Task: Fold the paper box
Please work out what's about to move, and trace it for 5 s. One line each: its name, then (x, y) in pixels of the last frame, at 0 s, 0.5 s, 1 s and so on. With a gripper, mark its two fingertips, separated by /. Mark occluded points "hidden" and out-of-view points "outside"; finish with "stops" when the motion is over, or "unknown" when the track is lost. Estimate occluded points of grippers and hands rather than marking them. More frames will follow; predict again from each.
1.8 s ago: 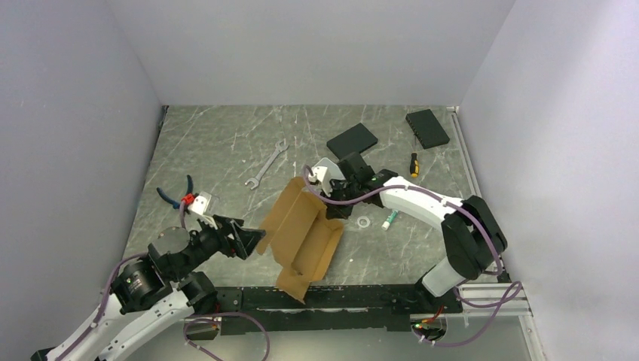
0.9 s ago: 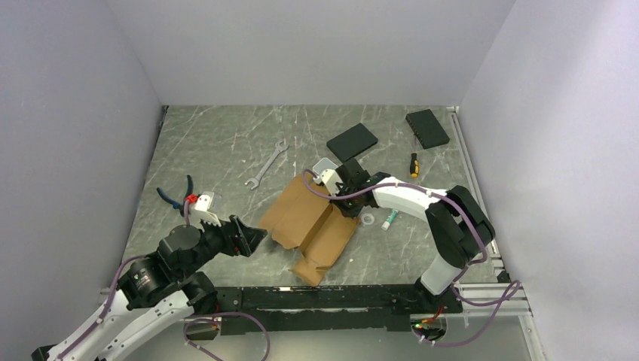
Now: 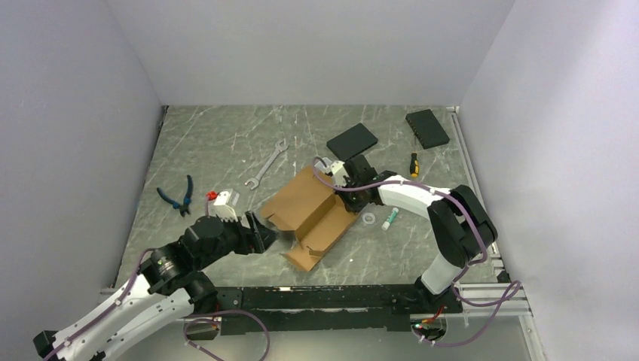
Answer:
brown cardboard box: (309, 215) (308, 212) (306, 211) (304, 216) (307, 201) (322, 178) (323, 172) (319, 173) (317, 176) (314, 179) (313, 182)
robot's left gripper: (259, 233)/(278, 233) (258, 248)/(280, 242) (265, 250)/(281, 246) (266, 255)/(280, 248) (259, 249)/(270, 241) (270, 239)/(275, 235) (290, 218)/(297, 216) (298, 208)/(305, 207) (298, 207)/(305, 206) (299, 208)/(310, 206) (300, 217)/(313, 213)
robot's right gripper: (348, 209)/(348, 208) (343, 212)/(346, 209) (339, 210)/(344, 205) (340, 208)/(341, 208) (345, 200)/(345, 200) (360, 181)/(361, 180) (361, 178)/(362, 178) (357, 181)/(358, 181) stops

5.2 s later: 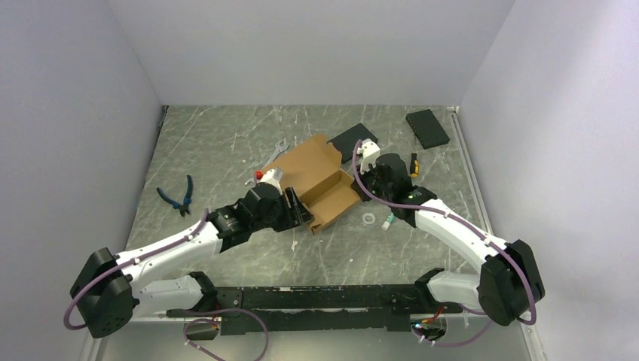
brown cardboard box: (313, 182) (313, 183) (315, 186) (319, 195) (321, 196) (322, 194) (324, 191) stops
robot's left gripper: (300, 220)/(312, 216) (303, 223)/(303, 223) (290, 219)/(290, 219) (280, 216)/(280, 216) (284, 216)/(284, 216) (285, 217)/(291, 218) (283, 215)/(294, 216) (274, 207)/(293, 209) (276, 198)/(294, 201) (293, 204)/(295, 205) (295, 207)/(299, 208)
robot's right gripper: (353, 184)/(353, 184) (349, 185)/(350, 185) (337, 204)/(349, 188) (348, 195)/(362, 177) (351, 188)/(354, 186) (354, 183)/(354, 183) (353, 184)/(353, 184) (352, 185)/(352, 184) stops

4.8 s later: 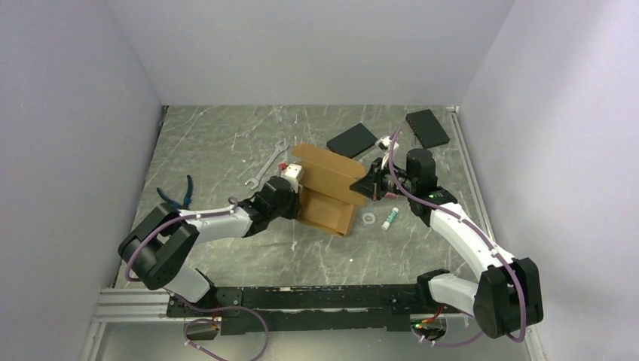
brown cardboard box: (327, 188) (324, 192) (323, 192) (324, 197) (312, 200) (308, 203) stops
robot's left gripper: (300, 205)/(300, 205) (295, 198)/(303, 201) (293, 203)/(300, 205) (295, 207)/(295, 207) (282, 225)/(282, 225) (285, 234)/(285, 234) (290, 239)/(290, 239) (290, 243)/(290, 243) (289, 243)/(289, 243) (290, 242)/(290, 242) (280, 245)/(297, 236)
robot's right gripper: (350, 186)/(350, 186) (348, 189)/(348, 189) (347, 189)/(348, 189) (344, 194)/(353, 186) (349, 200)/(365, 182) (334, 226)/(347, 211) (336, 218)/(342, 212) (336, 211)/(338, 208) (337, 215)/(346, 204) (337, 216)/(345, 206) (349, 207)/(361, 189)

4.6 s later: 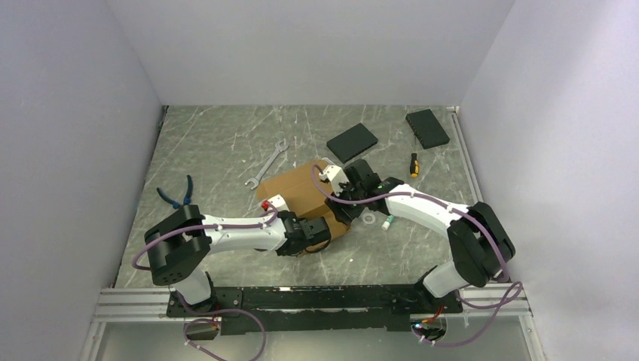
small pink utility knife: hidden hidden hidden hidden (388, 190) (384, 190) (377, 188) (341, 199) (325, 207) (324, 220) (325, 229)
robot's left gripper: (286, 243)/(292, 240) (280, 242)/(299, 232) (266, 234)/(292, 229) (256, 231)/(279, 230) (253, 235)/(277, 235) (253, 238)/(276, 238) (253, 239)/(276, 238) (255, 240)/(278, 239) stops
robot's right gripper: (337, 219)/(346, 206) (353, 203)/(365, 184) (358, 206)/(371, 184) (375, 210)/(387, 189) (378, 198)/(386, 184) (381, 196)/(382, 194) (374, 187)/(375, 183) (332, 203)/(331, 199) (320, 207)/(318, 202) (322, 224)/(321, 220) (327, 234)/(324, 223)

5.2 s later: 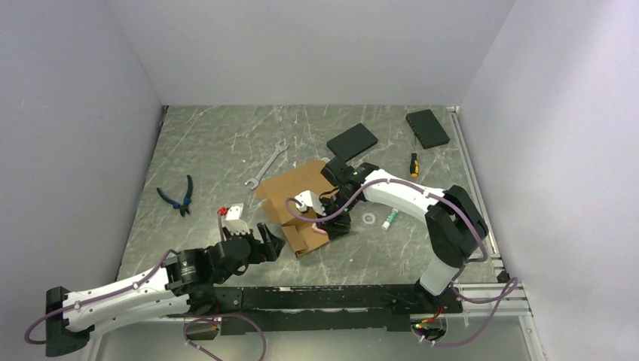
robot's left gripper: (261, 241)/(283, 240) (268, 239)/(289, 238) (269, 236)/(290, 232) (285, 237)/(292, 235) (286, 238)/(286, 238) (284, 232)/(289, 231) (280, 227)/(291, 225) (278, 228)/(299, 228) (269, 235)/(289, 234) stops
robot's right gripper: (330, 239)/(327, 227) (340, 228)/(337, 209) (348, 227)/(347, 200) (348, 225)/(349, 199) (348, 225)/(349, 199) (349, 225)/(349, 199) (349, 225)/(350, 199) (357, 221)/(361, 198) (368, 220)/(371, 210) stops

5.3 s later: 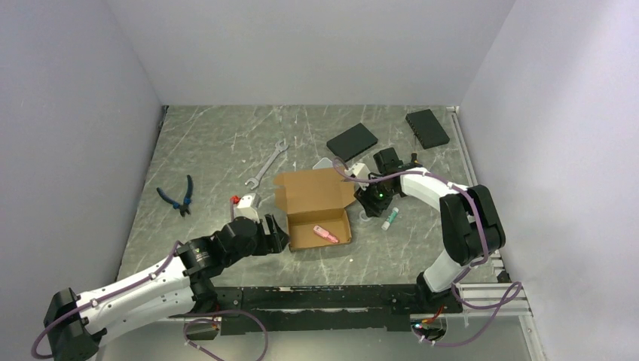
clear tape roll: (364, 216) (367, 214) (372, 208) (373, 206) (364, 207) (354, 209) (336, 227) (338, 233) stops
robot's left gripper: (270, 238)/(289, 237) (270, 239)/(289, 237) (270, 238)/(288, 236) (269, 239)/(287, 237) (271, 239)/(289, 237) (278, 237)/(294, 236) (286, 232)/(302, 231) (294, 233)/(308, 233) (292, 229)/(308, 232) (288, 233)/(304, 236) (284, 237)/(300, 240)
robot's right gripper: (368, 215)/(373, 206) (367, 212)/(371, 207) (375, 205)/(377, 203) (379, 198)/(381, 196) (377, 194)/(379, 192) (356, 203)/(356, 200) (334, 226)/(336, 219) (344, 219)/(346, 204) (371, 221)/(375, 196) (388, 244)/(381, 217) (392, 231)/(387, 211)

